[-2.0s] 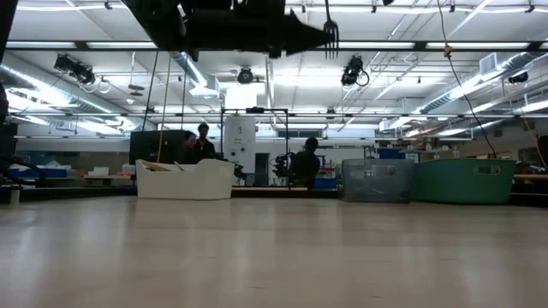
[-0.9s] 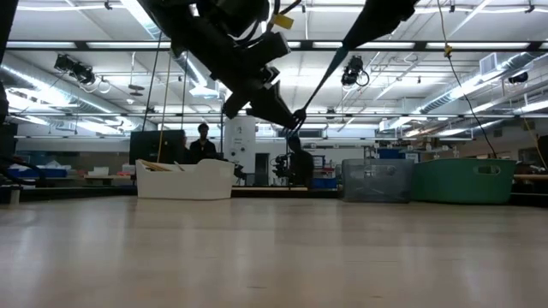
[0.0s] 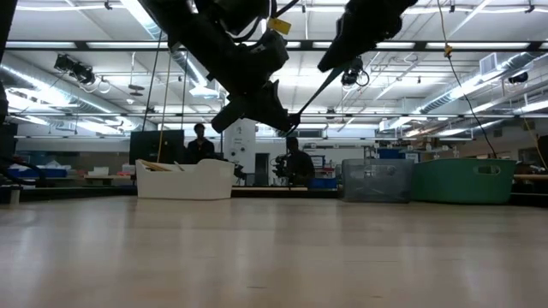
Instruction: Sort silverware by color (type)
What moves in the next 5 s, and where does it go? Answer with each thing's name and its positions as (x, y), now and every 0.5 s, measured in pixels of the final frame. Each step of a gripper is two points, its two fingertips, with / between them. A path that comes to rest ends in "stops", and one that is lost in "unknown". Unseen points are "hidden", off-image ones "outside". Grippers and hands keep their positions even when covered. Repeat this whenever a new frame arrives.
gray plastic fork: (322, 90) (322, 90) (322, 89) (327, 95) (345, 105) (360, 118) (363, 128) (364, 138) (364, 157) (364, 170) hidden
robot's left gripper: (288, 128)/(288, 128) (289, 127)/(289, 127) (289, 127)/(288, 127) (291, 119)/(287, 129) (282, 129)/(279, 139) (292, 135)/(291, 139) (310, 107)/(306, 104) (309, 110)/(305, 106) (309, 110)/(305, 107) (309, 110)/(304, 107) (307, 107)/(301, 101)
robot's right gripper: (321, 70)/(320, 69) (328, 87)/(327, 85) (328, 88)/(328, 88) (332, 91)/(332, 91) (359, 100)/(359, 100) (369, 105)/(369, 105) (372, 127)/(372, 127) (371, 135)/(371, 135) (371, 150)/(371, 150) (372, 162)/(372, 158) (398, 152)/(400, 147)

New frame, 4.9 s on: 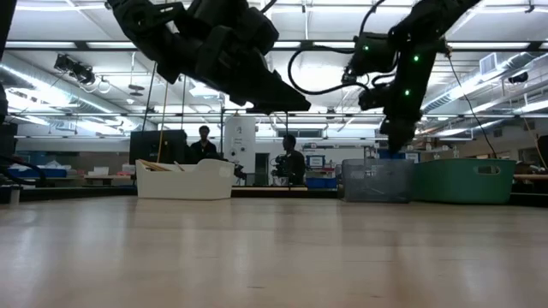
robot's left gripper: (308, 105)/(303, 99) (303, 112)/(298, 106) (299, 114)/(298, 108) (297, 114)/(297, 108) (297, 114)/(298, 108) (298, 84)/(298, 76) (289, 66)/(290, 60) (290, 72)/(290, 65) (268, 62)/(269, 57) (230, 46)/(230, 41) (212, 52)/(213, 47)
robot's right gripper: (389, 155)/(391, 149) (395, 141)/(398, 138) (373, 104)/(377, 104) (354, 99)/(358, 99) (356, 101)/(359, 101) (344, 90)/(346, 92) (366, 67)/(367, 70) (382, 48)/(382, 53) (390, 32)/(389, 38) (414, 6)/(411, 13) outside/(433, 5)

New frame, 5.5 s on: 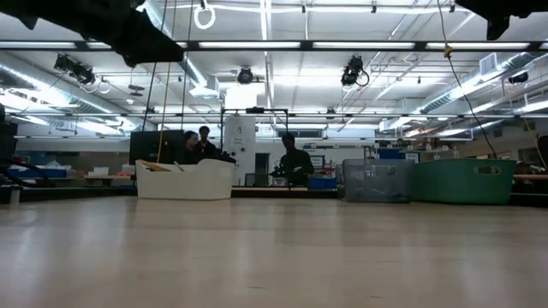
robot's left gripper: (186, 59)/(187, 54) (164, 63)/(165, 56) (151, 82)/(153, 77) (152, 90)/(152, 85) (149, 88)/(143, 82) (150, 68)/(145, 59) stops
robot's right gripper: outside (443, 22)/(439, 29) (431, 24)/(428, 33) (425, 51)/(420, 59) (423, 82)/(419, 92) stops

